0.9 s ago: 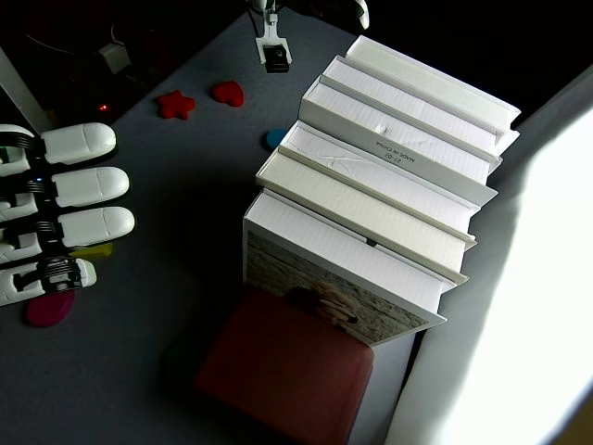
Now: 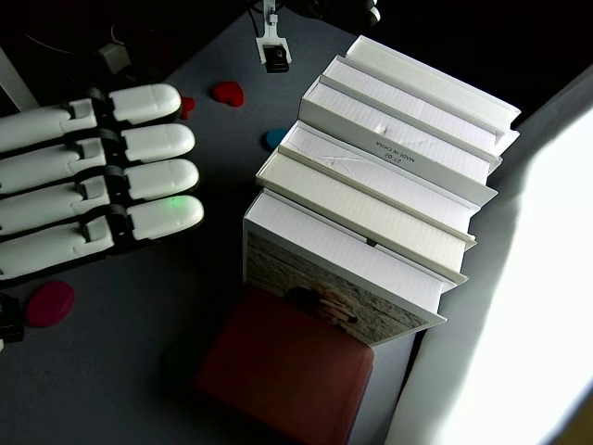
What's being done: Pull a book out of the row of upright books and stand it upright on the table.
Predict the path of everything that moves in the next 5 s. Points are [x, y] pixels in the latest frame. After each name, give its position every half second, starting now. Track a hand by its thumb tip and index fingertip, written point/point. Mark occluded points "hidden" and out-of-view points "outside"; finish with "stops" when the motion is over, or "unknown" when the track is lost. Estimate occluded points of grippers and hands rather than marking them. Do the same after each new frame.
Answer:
white book with creased top edge: [359, 200] [359, 200] [353, 195] [310, 169] [253, 145] [251, 145] [251, 145] [251, 145] [243, 146] [219, 142] [173, 123]
left robot hand: [65, 150]/[180, 98] [167, 140]/[273, 112] [231, 124]/[322, 106] [171, 85]/[257, 67] [107, 74]/[185, 48] [37, 44]/[148, 3] [80, 87]/[185, 11] [123, 129]/[222, 18] [154, 154]/[230, 51] [145, 153]/[199, 67] [97, 118]/[148, 32]
right robot hand: [335, 13]/[373, 23] [337, 18]/[371, 30] [337, 22]/[370, 35] [337, 23]/[372, 36] [336, 23]/[370, 37] [337, 24]/[372, 37] [336, 26]/[368, 38] [334, 29]/[364, 39] [334, 30]/[366, 40] [335, 30]/[371, 40] [332, 32]/[365, 39]

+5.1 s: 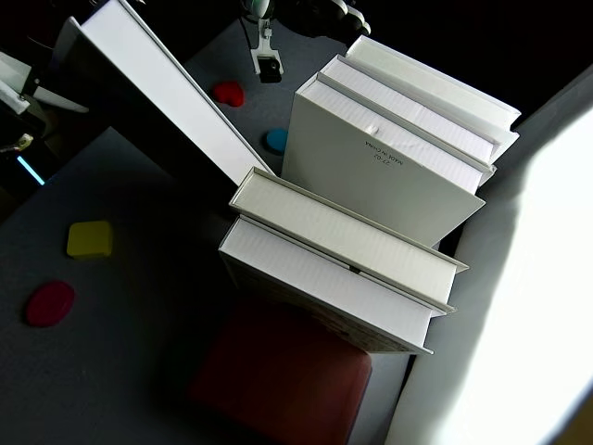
white book with creased top edge: [163, 120] [125, 114] [111, 166] [119, 213] [169, 211] [159, 212] [149, 212] [141, 213] stops
left robot hand: [88, 110]/[138, 25] [45, 83]/[102, 19] [34, 115]/[92, 83] [77, 161]/[133, 141] [137, 168]/[210, 143] [101, 125]/[201, 99] [65, 82]/[192, 55] [37, 48]/[185, 20] outside outside outside
right robot hand: [332, 32]/[363, 38] [332, 32]/[364, 38] [331, 33]/[363, 39] [326, 37]/[352, 46] [324, 38]/[349, 48] [324, 38]/[349, 49] [324, 38]/[349, 50] [325, 37]/[349, 49] [327, 34]/[354, 45] [329, 31]/[359, 41] [330, 30]/[361, 39]

